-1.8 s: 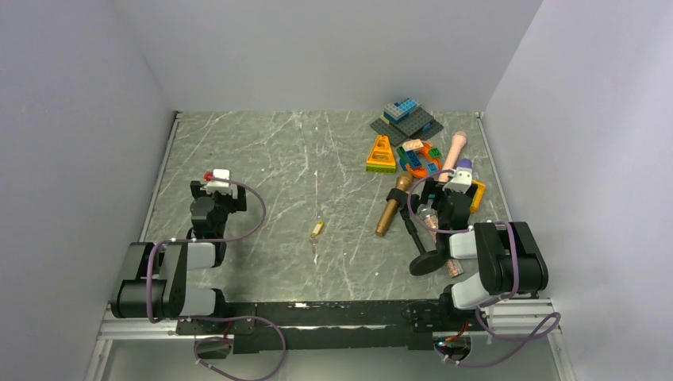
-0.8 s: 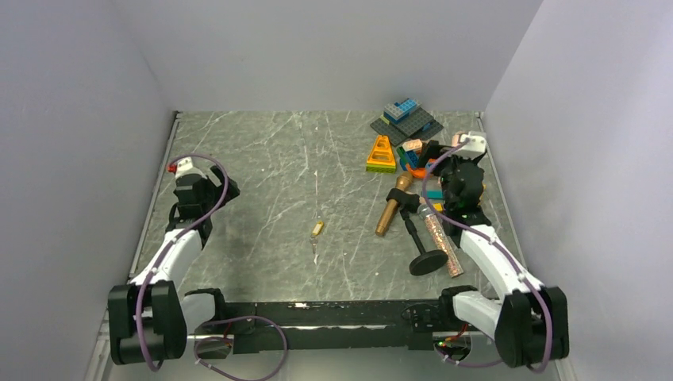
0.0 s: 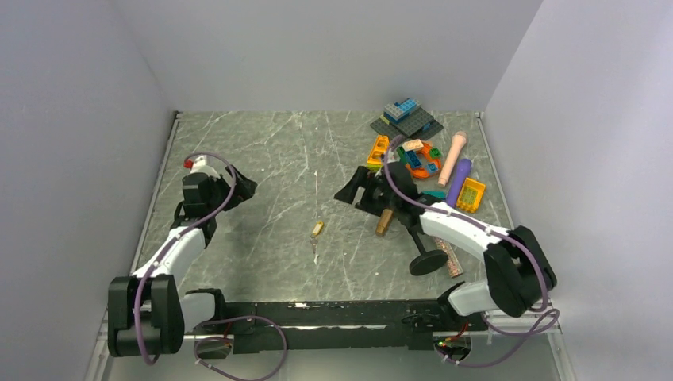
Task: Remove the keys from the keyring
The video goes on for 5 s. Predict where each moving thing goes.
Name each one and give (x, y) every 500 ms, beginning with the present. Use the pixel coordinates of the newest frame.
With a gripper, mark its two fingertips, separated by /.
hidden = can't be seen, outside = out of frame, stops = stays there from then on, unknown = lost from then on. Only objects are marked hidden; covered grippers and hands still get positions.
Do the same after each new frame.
keyring with yellow tag and key: (317, 236) (317, 236) (316, 235) (313, 226) (314, 216) (323, 206) stops
robot's left gripper: (231, 194)/(254, 184) (229, 189)/(254, 181) (231, 189)/(256, 181) (239, 185)/(264, 180) (262, 177)/(282, 186) (267, 187)/(281, 210) (284, 200)/(292, 229) (303, 211)/(309, 240) (321, 213)/(328, 240) (322, 213)/(329, 229) (323, 211)/(328, 221)
robot's right gripper: (336, 196)/(355, 205) (316, 219)/(329, 225) (311, 223)/(319, 227) (314, 229)/(314, 229) (312, 204)/(312, 204) (323, 200)/(323, 200) stops

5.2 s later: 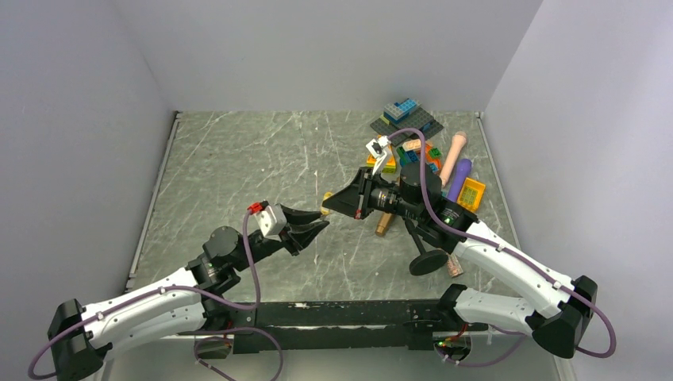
keyring with yellow tag and key: (325, 208) (324, 211) (323, 220) (318, 232) (316, 241) (319, 242) (321, 245) (322, 248) (323, 251) (321, 254) (320, 261)
robot's left gripper: (324, 213)/(329, 220) (326, 215)/(326, 215) (327, 215)/(327, 215) (316, 230)/(316, 230) (314, 243)/(314, 243) (318, 242)/(318, 242) (318, 244)/(318, 244) (319, 247)/(319, 247) (320, 247)/(320, 247) (317, 251)/(317, 251) (317, 259)/(317, 259)
robot's right gripper: (324, 202)/(324, 202) (323, 203)/(323, 203) (320, 203)/(340, 198) (326, 220)/(337, 207) (321, 231)/(323, 222) (314, 244)/(315, 235) (319, 248)/(318, 232) (315, 241)/(315, 235) (315, 239)/(315, 239) (313, 243)/(313, 243) (312, 253)/(312, 253)

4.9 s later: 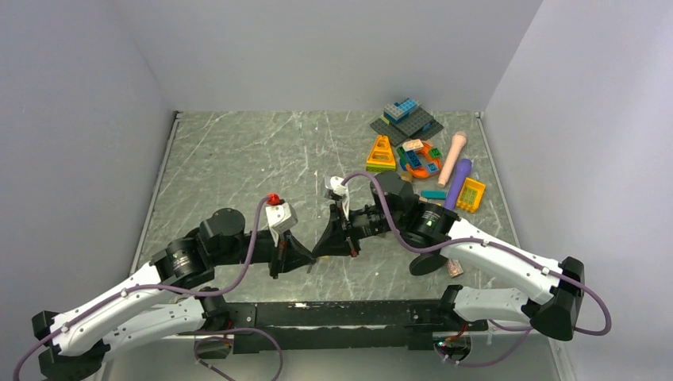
keyring with yellow tag and key: (320, 261) (320, 258) (322, 246) (318, 224) (317, 224) (315, 231) (319, 230) (321, 229) (321, 231) stops
robot's left gripper: (316, 259)/(316, 259) (317, 256)/(317, 256) (316, 246)/(316, 246) (314, 219)/(314, 219) (313, 219)/(313, 219) (316, 220)/(316, 220) (318, 221)/(318, 221) stops
robot's right gripper: (312, 252)/(312, 252) (312, 255)/(317, 228) (319, 228)/(328, 204) (314, 223)/(316, 206) (311, 218)/(311, 208) (310, 216)/(310, 213) (311, 225)/(311, 211) (310, 222)/(311, 216) stops

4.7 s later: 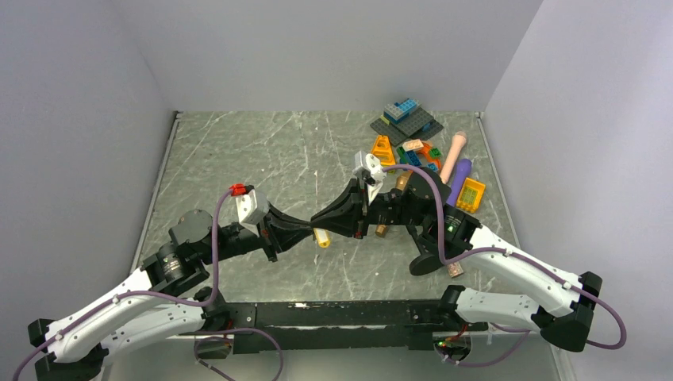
keyring with yellow tag and key: (321, 236) (322, 234) (323, 235) (321, 241) (318, 248) (317, 252) (301, 244) (307, 217) (319, 205) (324, 209) (325, 213)
robot's left gripper: (318, 227)/(318, 227) (318, 227)/(318, 227) (319, 227)/(319, 227) (318, 234)/(318, 234) (314, 242)/(314, 242) (312, 246)/(312, 246) (300, 240)/(300, 240) (299, 221)/(299, 221) (318, 196)/(318, 196) (320, 205)/(320, 205) (323, 206)/(323, 206)
robot's right gripper: (311, 221)/(311, 218) (312, 224)/(312, 217) (312, 222)/(312, 222) (312, 230)/(312, 229) (312, 237)/(312, 237) (310, 243)/(310, 243) (315, 242)/(321, 215) (324, 220)/(332, 194) (332, 209)/(339, 187) (326, 195)/(331, 186) (326, 198)/(328, 192)

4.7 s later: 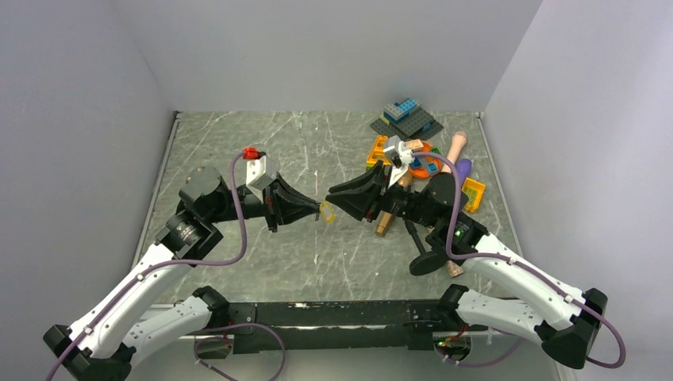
keyring with yellow tag and key: (325, 213) (325, 214) (326, 216) (327, 218) (329, 229) (334, 239) (339, 248) hidden (340, 232) (337, 228) (336, 226)
robot's left gripper: (321, 206)/(321, 206) (323, 206)/(323, 206) (323, 207)/(323, 207) (325, 211)/(325, 211) (327, 221)/(327, 221) (330, 231)/(330, 231) (336, 248)/(336, 248) (340, 249)/(340, 249) (342, 235)/(342, 235) (333, 222)/(333, 222) (332, 220)/(332, 220)
robot's right gripper: (327, 195)/(329, 188) (322, 201)/(323, 196) (321, 201)/(322, 200) (322, 205)/(322, 204) (324, 216)/(324, 215) (326, 226)/(327, 225) (333, 241)/(333, 241) (331, 249)/(335, 229) (335, 233)/(345, 204) (329, 216)/(333, 203) (324, 216)/(326, 209)

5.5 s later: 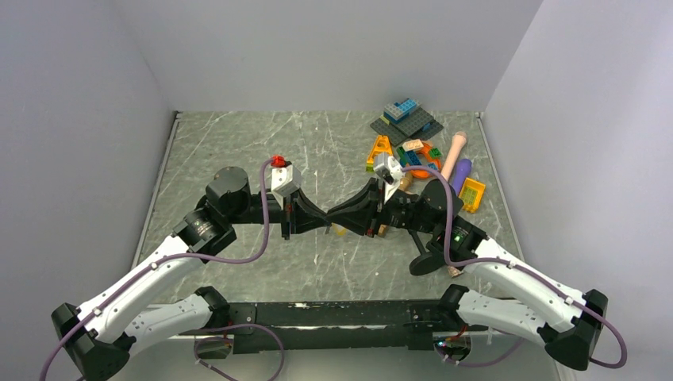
keyring with yellow tag and key: (336, 226) (336, 228) (337, 233) (337, 239) (338, 247) (340, 258) (342, 259) (343, 250) (342, 230) stops
robot's left gripper: (332, 220)/(332, 220) (332, 221)/(332, 221) (331, 224)/(331, 224) (333, 232)/(333, 232) (334, 244)/(334, 244) (336, 257)/(336, 257) (337, 258)/(337, 258) (342, 247)/(342, 247) (338, 226)/(338, 226) stops
robot's right gripper: (326, 216)/(327, 212) (328, 215)/(328, 214) (327, 218)/(327, 218) (329, 225)/(329, 225) (330, 237)/(330, 237) (332, 249)/(332, 249) (332, 251)/(332, 249) (326, 246)/(335, 217) (331, 226)/(336, 214) (339, 223)/(345, 209) (333, 221)/(336, 214)

